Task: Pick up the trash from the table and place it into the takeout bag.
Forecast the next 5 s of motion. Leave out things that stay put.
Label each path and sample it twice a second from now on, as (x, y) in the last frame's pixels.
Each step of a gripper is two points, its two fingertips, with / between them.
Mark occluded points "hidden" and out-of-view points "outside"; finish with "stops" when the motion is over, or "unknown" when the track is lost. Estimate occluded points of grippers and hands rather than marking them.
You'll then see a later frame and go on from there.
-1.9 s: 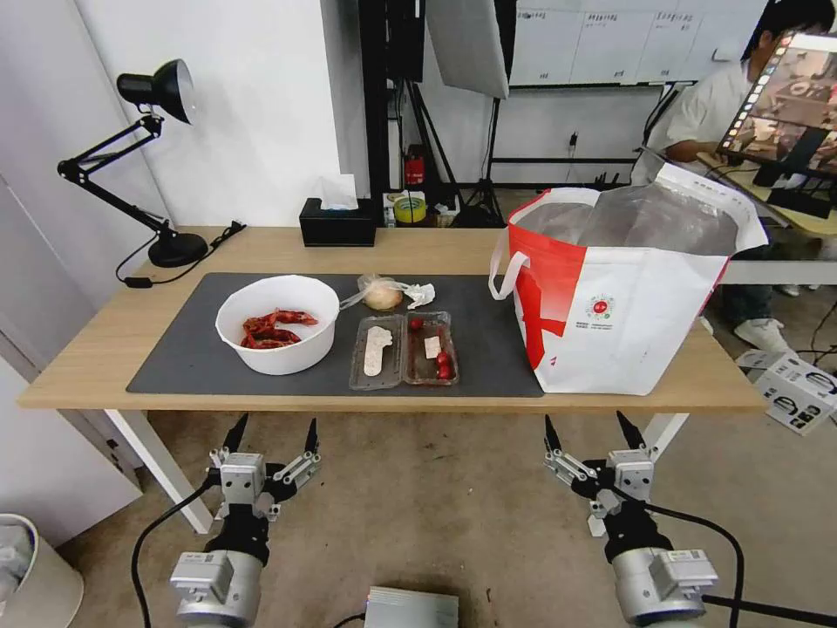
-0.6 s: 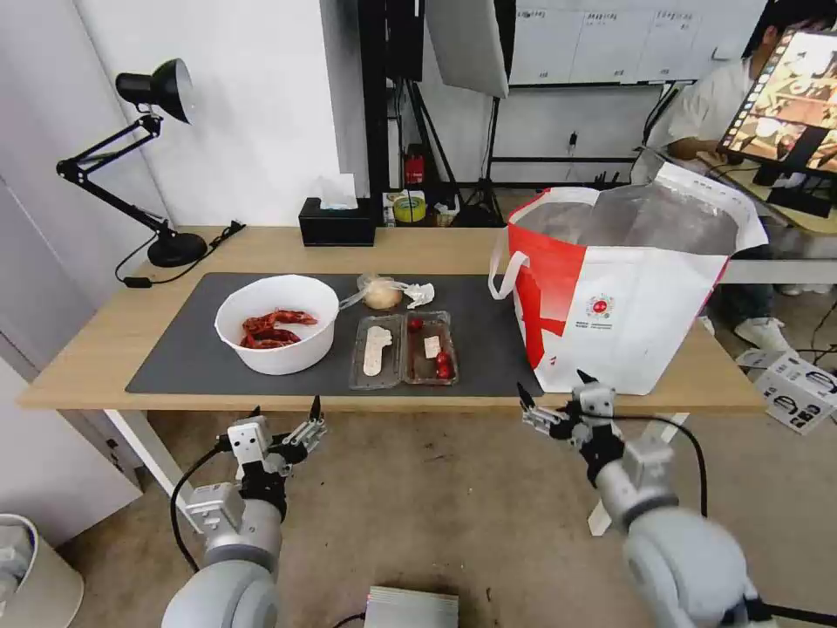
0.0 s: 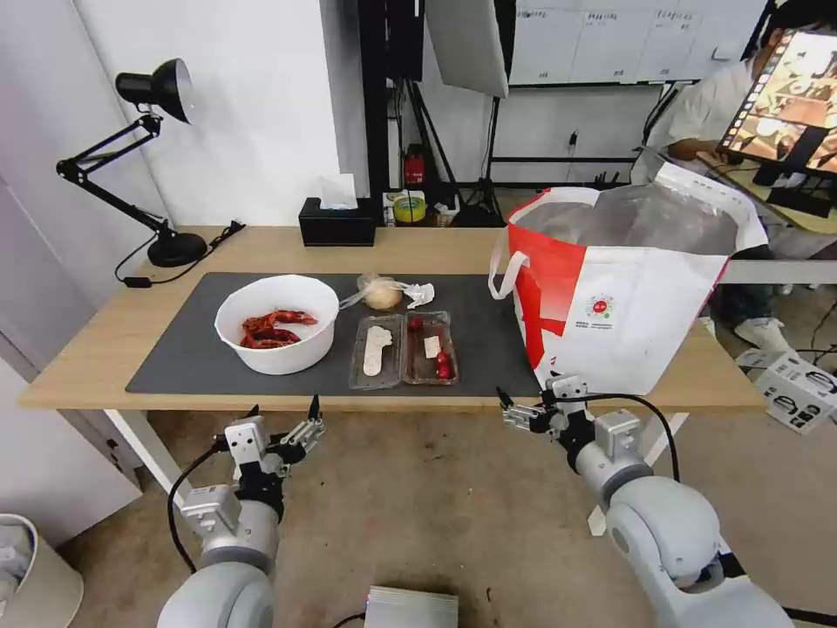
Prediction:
robot's left gripper: (256, 410)/(317, 397) (286, 416)/(338, 395) (323, 412)/(353, 375) (363, 410)/(390, 371) (387, 402)/(414, 364) (392, 396)/(418, 358) (396, 393)/(421, 355) (384, 388)/(407, 349) (377, 372)/(399, 333) (371, 359)/(392, 319) (379, 357)/(400, 317)
robot's right gripper: (553, 375)/(499, 391) (547, 369)/(492, 382) (540, 369)/(486, 383) (550, 367)/(494, 381) (565, 367)/(509, 380) (568, 371)/(512, 383) (574, 372)/(518, 383) (574, 372)/(518, 383) (569, 376)/(513, 387) stops

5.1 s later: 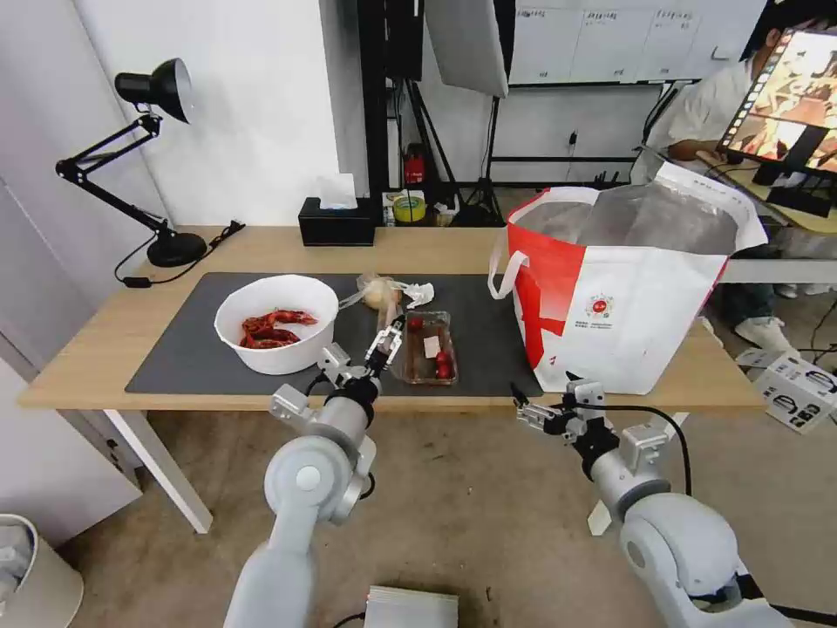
robot's left gripper: (382, 357)/(403, 317) (416, 354)/(439, 314) (425, 350)/(454, 316) (393, 345)/(427, 348) (413, 343)/(420, 345) (425, 351)/(425, 351) (425, 354)/(425, 354) (441, 356)/(441, 356) (436, 349)/(436, 349) (432, 350)/(432, 350) (429, 349)/(429, 349)
robot's right gripper: (568, 376)/(512, 387) (581, 378)/(523, 388) (590, 386)/(531, 396) (587, 383)/(529, 393) (576, 378)/(520, 388) (547, 381)/(496, 389) (513, 378)/(469, 378) (509, 363)/(476, 349) (502, 352)/(473, 332) (481, 335)/(453, 311) (465, 344)/(435, 321)

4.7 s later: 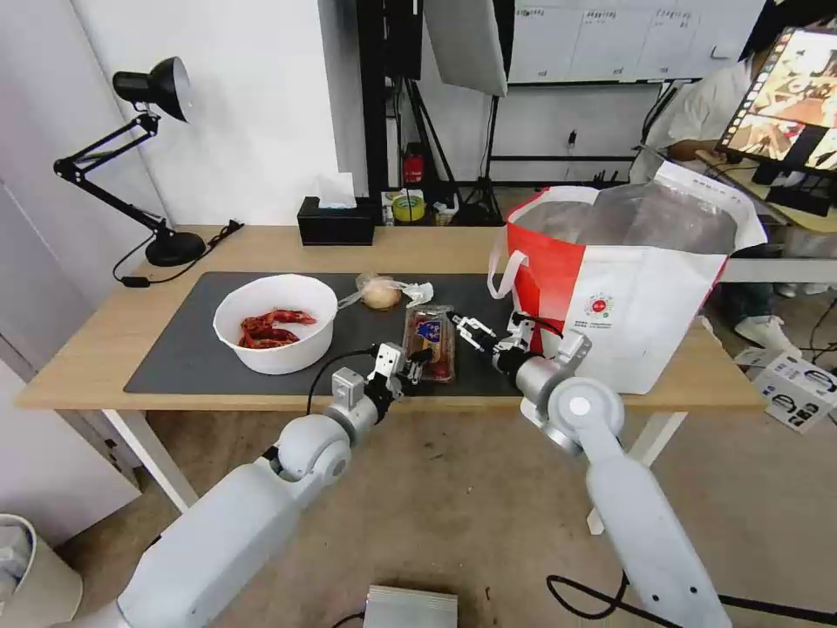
clear plastic clamshell box: (429, 344) (429, 344) (428, 344) (427, 344) (426, 344) (424, 344) (430, 324) (445, 275) (487, 218) (607, 170) (638, 191)
robot's left gripper: (431, 350)/(431, 351) (428, 349)/(428, 349) (429, 348)/(429, 349) (431, 346)/(431, 346) (433, 344)/(433, 344) (426, 343)/(426, 343) (388, 350)/(388, 350) (363, 355)/(376, 359) (325, 357)/(367, 367) (318, 366)/(370, 379) (317, 362)/(369, 375)
robot's right gripper: (478, 338)/(449, 314) (462, 344)/(431, 321) (453, 337)/(419, 314) (445, 339)/(410, 318) (434, 339)/(414, 328) (430, 337)/(429, 337) (434, 325)/(434, 325) (429, 303)/(429, 303) (497, 182)/(497, 182) (650, 137)/(650, 137) (660, 174)/(660, 174)

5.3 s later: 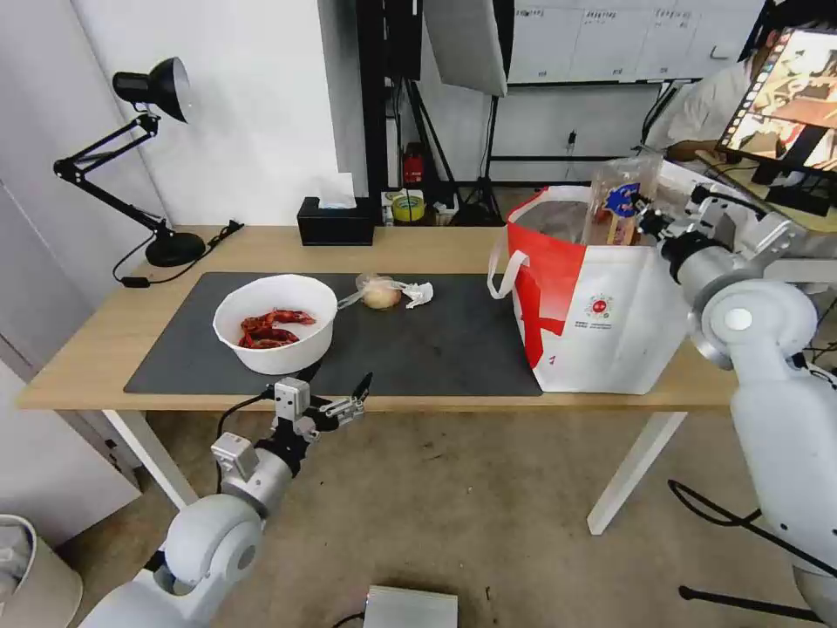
robot's left gripper: (317, 362)/(369, 375) (324, 361)/(375, 374) (322, 355)/(373, 369) (316, 353)/(368, 367) (301, 356)/(353, 368) (273, 370)/(326, 382) (250, 397)/(303, 408) (244, 405)/(297, 415) (245, 409)/(297, 419) (247, 408)/(299, 418) (241, 404)/(295, 413)
robot's right gripper: (642, 187)/(642, 187) (633, 215)/(632, 215) (638, 216)/(614, 200) (622, 185)/(582, 163) (525, 256)/(479, 267) (510, 331)/(460, 353) (535, 379)/(484, 398) (533, 402)/(483, 418) (529, 400)/(480, 416) (504, 376)/(456, 392) (460, 333)/(413, 349)

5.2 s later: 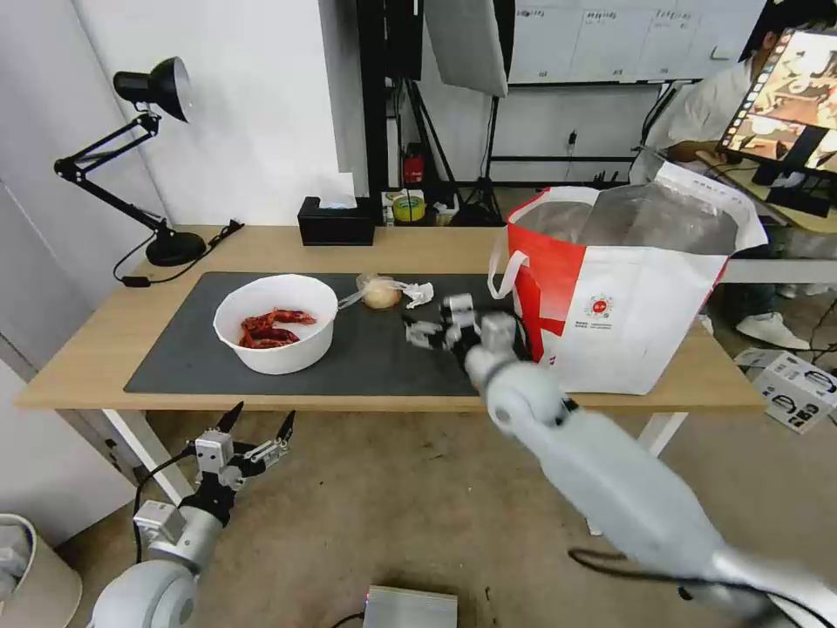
dark gray desk mat: (347, 335) (347, 335) (347, 335) (347, 335) (347, 335) (347, 335) (347, 335) (361, 332) stops
white bowl with red food scraps: (276, 324) (276, 324) (276, 324) (276, 324) (276, 324) (276, 324) (276, 324) (293, 320) stops
bun in clear plastic wrap: (379, 293) (379, 293) (379, 293) (379, 293) (379, 293) (379, 293) (377, 293) (392, 291) stops
robot's right gripper: (450, 305)/(403, 315) (448, 274)/(403, 279) (442, 276)/(399, 284) (447, 283)/(406, 296) (444, 290)/(404, 303) (443, 286)/(404, 299) (434, 293)/(403, 301) (432, 300)/(422, 302) (426, 301)/(425, 301) stops

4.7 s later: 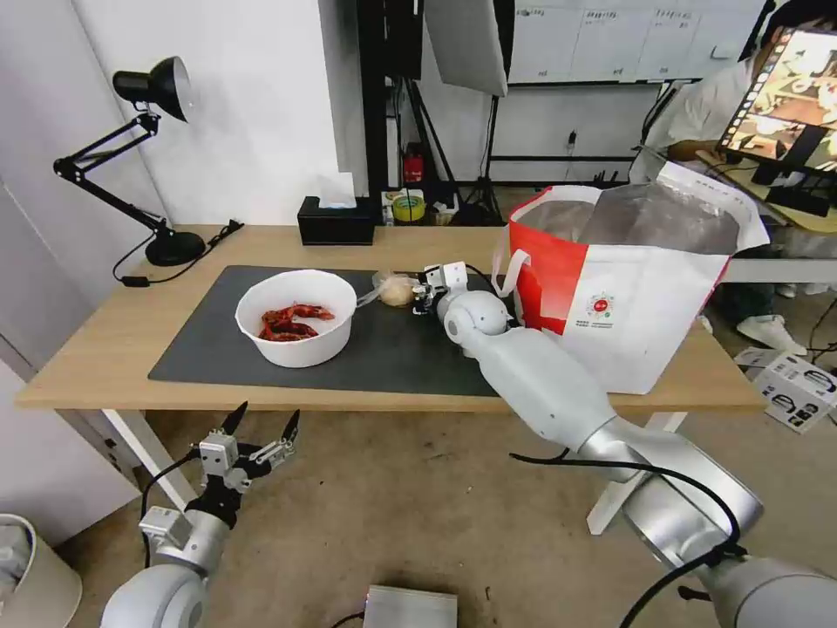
crumpled white tissue: (424, 290) (424, 284) (451, 221) (531, 173) (614, 184) (620, 207) hidden hidden hidden hidden hidden
robot's right gripper: (422, 295)/(422, 295) (417, 300)/(417, 300) (445, 216)/(445, 216) (545, 163)/(545, 163) (616, 195)/(616, 195) (628, 210)/(601, 212) (631, 204)/(572, 208) (531, 194)/(478, 206) (507, 303)/(454, 320) (525, 360)/(470, 375) (534, 398)/(479, 411)

